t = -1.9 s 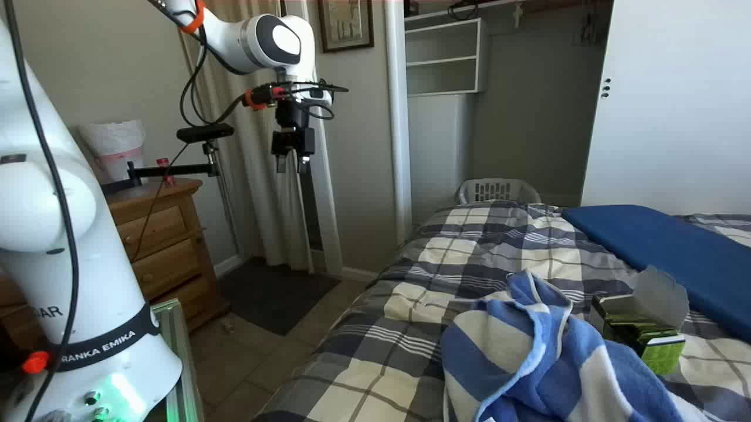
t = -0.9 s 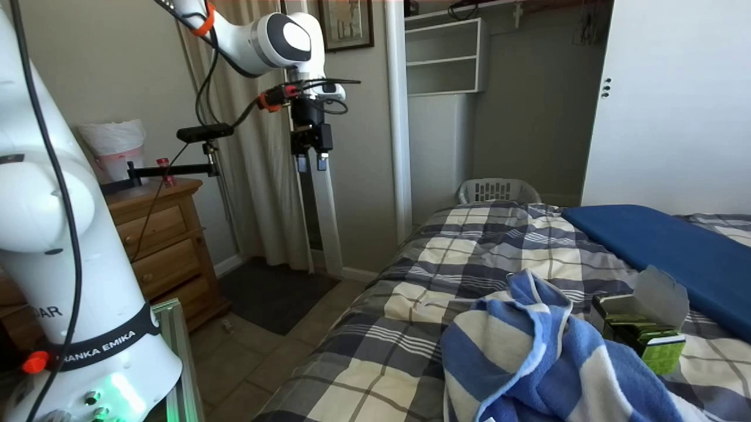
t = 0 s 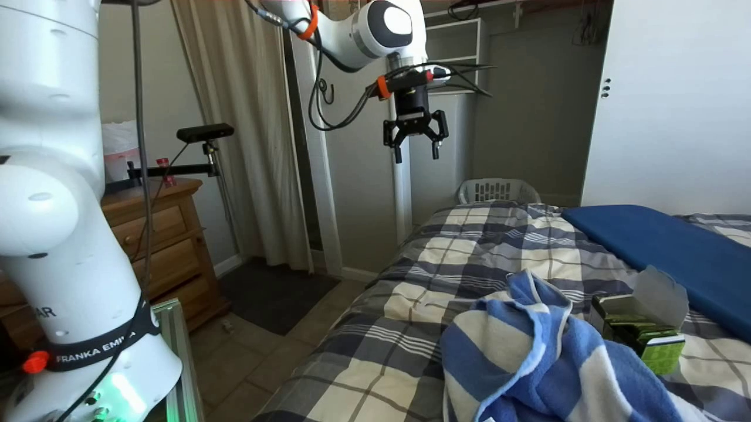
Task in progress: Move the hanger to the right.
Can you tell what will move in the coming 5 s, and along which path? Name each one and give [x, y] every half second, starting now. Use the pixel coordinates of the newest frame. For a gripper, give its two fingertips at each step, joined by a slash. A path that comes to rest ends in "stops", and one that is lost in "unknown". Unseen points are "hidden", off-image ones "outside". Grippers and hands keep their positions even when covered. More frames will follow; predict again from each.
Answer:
gripper: [436, 158]/[403, 163] [441, 159]/[407, 163] [469, 177]/[432, 180] [516, 221]/[477, 220] [514, 246]/[479, 241] [517, 249]/[482, 244] [518, 275]/[483, 270] [516, 284]/[482, 282] stops

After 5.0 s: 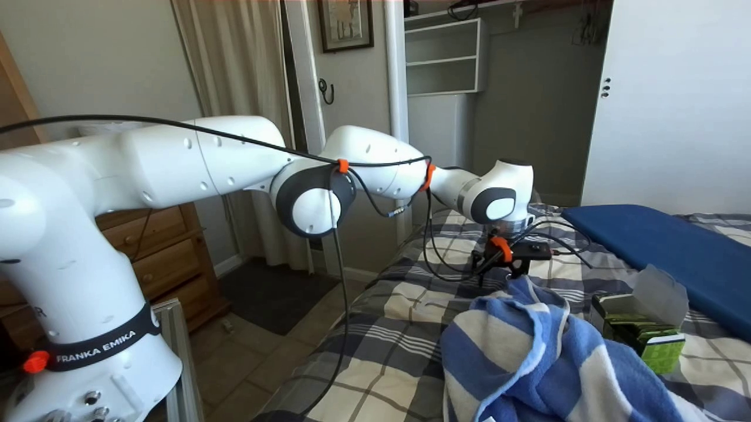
lavender plastic hanger: [502, 304] [502, 304] [502, 304] [501, 304] [498, 303] [500, 296] [503, 287] [501, 277] [495, 271] [494, 273] [500, 276]
gripper: [512, 286]/[482, 285] [517, 286]/[488, 284] [510, 294]/[488, 290] [505, 294]/[490, 291] [497, 290]/[496, 290] [498, 278]/[497, 278] [494, 261]/[492, 261] [487, 244]/[486, 244] [479, 234]/[478, 234] [480, 231]/[479, 231] [497, 238]/[496, 238]

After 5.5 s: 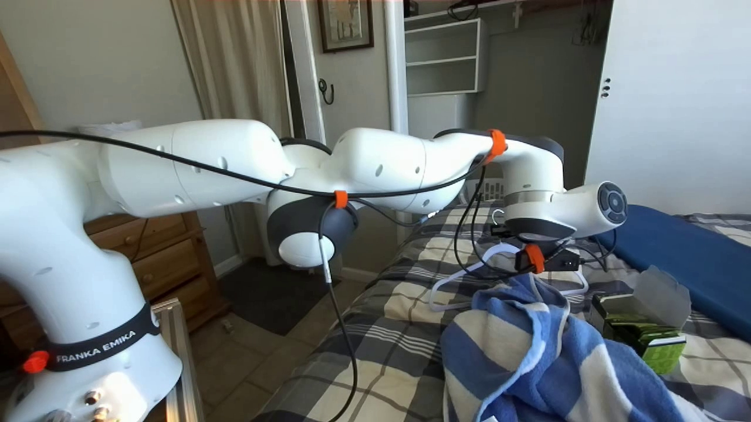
lavender plastic hanger: [507, 279] [512, 289] [529, 295] hidden hidden hidden [580, 293] [584, 289] [584, 296] [580, 306] [575, 315]
open green cardboard box: [642, 324] [642, 324] [653, 327] [660, 328] [666, 329] [660, 328] [648, 325] [650, 325] [656, 328] [659, 330] [662, 334]
gripper: [497, 239]/[496, 239] [493, 244]/[492, 244] [514, 246]/[513, 246] [540, 257]/[538, 257] [577, 254]/[575, 254] [613, 266]/[611, 266] [628, 272]/[626, 271] [625, 273]/[624, 272] [622, 282]/[621, 281] [613, 291]/[606, 286] [611, 320]/[586, 305]

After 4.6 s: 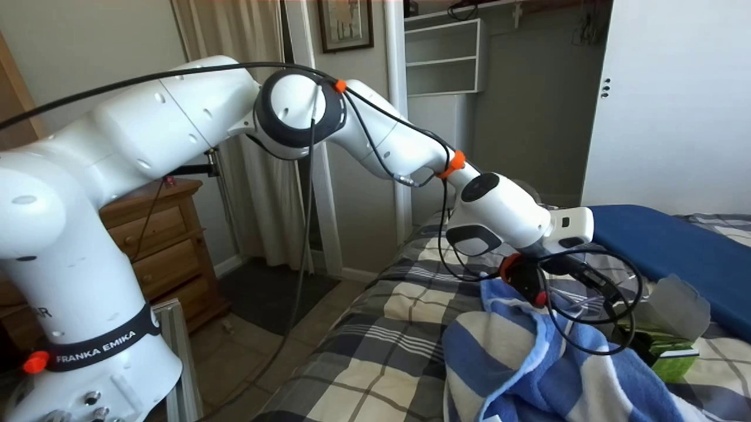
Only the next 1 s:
lavender plastic hanger: [580, 308] [573, 316] [561, 314]
gripper: [616, 298]/[604, 291] [607, 320]/[579, 303] [561, 307]/[533, 289]

